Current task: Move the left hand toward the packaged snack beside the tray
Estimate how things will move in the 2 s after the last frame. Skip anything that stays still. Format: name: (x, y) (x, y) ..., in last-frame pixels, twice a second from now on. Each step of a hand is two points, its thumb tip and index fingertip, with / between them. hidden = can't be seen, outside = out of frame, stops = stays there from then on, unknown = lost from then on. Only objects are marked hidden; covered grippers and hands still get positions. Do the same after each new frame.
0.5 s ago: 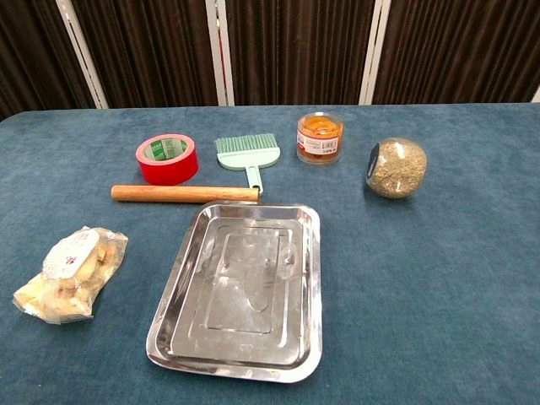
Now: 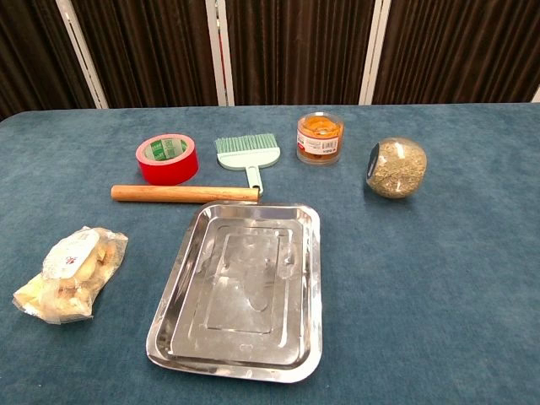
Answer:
clear plastic snack bag: (72, 275) (72, 275) (69, 270) (97, 215) (165, 243)
left robot hand: outside (0, 257)/(5, 175) (37, 285)/(57, 221) (82, 239)/(91, 174) (129, 221)/(148, 136)

